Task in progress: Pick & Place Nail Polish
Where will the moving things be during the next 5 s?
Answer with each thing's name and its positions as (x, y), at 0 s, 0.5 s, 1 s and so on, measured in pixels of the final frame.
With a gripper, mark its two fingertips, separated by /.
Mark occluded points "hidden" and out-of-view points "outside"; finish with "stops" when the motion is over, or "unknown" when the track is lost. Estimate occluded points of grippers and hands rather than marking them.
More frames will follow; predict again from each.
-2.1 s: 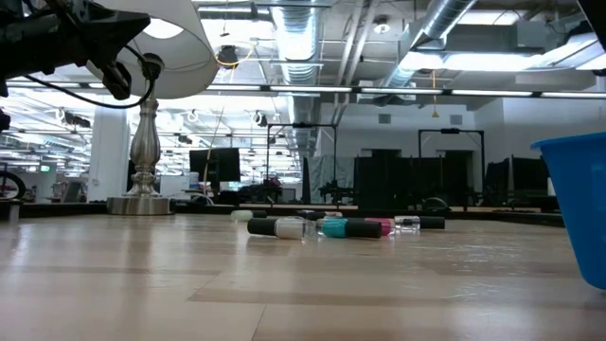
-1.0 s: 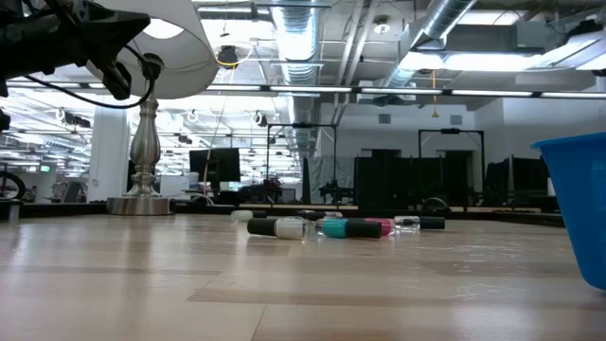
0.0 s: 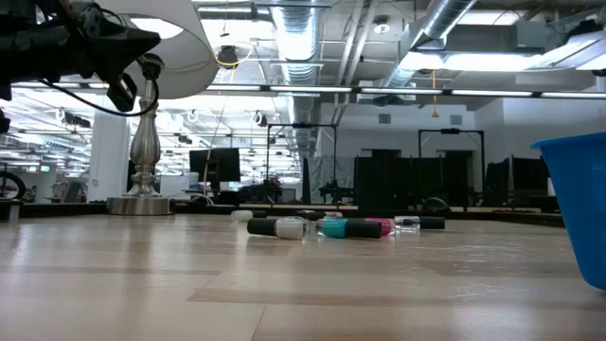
robot's left gripper: (162, 41)/(162, 41) (167, 54)/(167, 54) (168, 56)/(168, 56) (166, 50)/(166, 50) (148, 13)/(148, 13) stops
robot's right gripper: outside outside outside (543, 64)/(570, 71) (380, 27)/(395, 36) (418, 123)/(423, 127) (427, 179)/(427, 182) (436, 230)/(431, 228) (434, 235)/(432, 234) (437, 233)/(436, 233) (447, 228)/(441, 225)

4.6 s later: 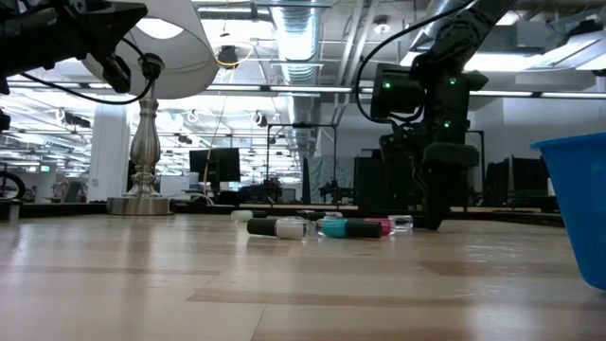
clear nail polish bottle with black cap: (412, 223) (418, 223) (424, 223) (429, 224) (430, 224) (429, 224) hidden hidden hidden hidden hidden
robot's right gripper: (436, 230)/(436, 230) (450, 228)/(439, 225) (454, 227)/(427, 219) (458, 235)/(423, 228) (448, 233)/(425, 229) (436, 231)/(431, 230) (391, 161)/(389, 162) outside outside outside outside

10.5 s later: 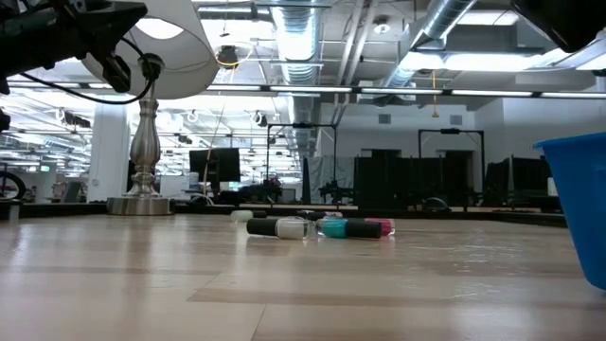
robot's right gripper: outside outside (365, 21)/(379, 48) (353, 136)/(356, 143) (347, 148)/(347, 155) (356, 149)/(353, 156) (366, 146)/(361, 155) (395, 185)/(389, 189) (376, 193)/(367, 197) (365, 219)/(360, 217) (367, 241)/(363, 237)

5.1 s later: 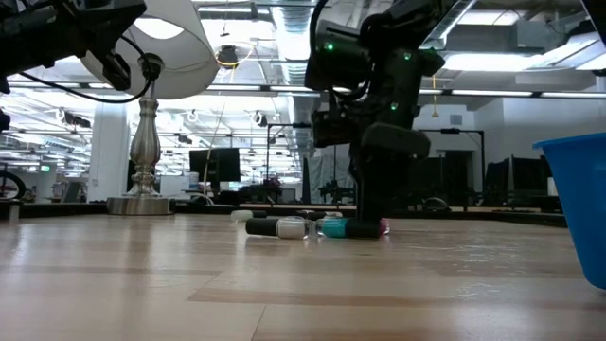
pink nail polish bottle with black cap: (363, 226) (360, 225) (356, 193) (327, 47) hidden hidden hidden hidden (552, 95) hidden hidden
robot's right gripper: (366, 240)/(363, 237) (367, 241)/(365, 239) (360, 205)/(360, 205) (320, 32)/(322, 46) outside outside outside outside (484, 87)/(487, 91) outside outside

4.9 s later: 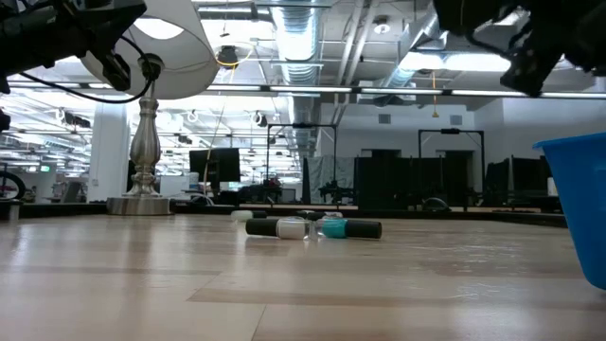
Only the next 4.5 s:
robot's right gripper: outside (589, 13)/(582, 29) outside outside outside outside outside (394, 64)/(411, 81) (333, 148)/(360, 155) (310, 179)/(339, 184)

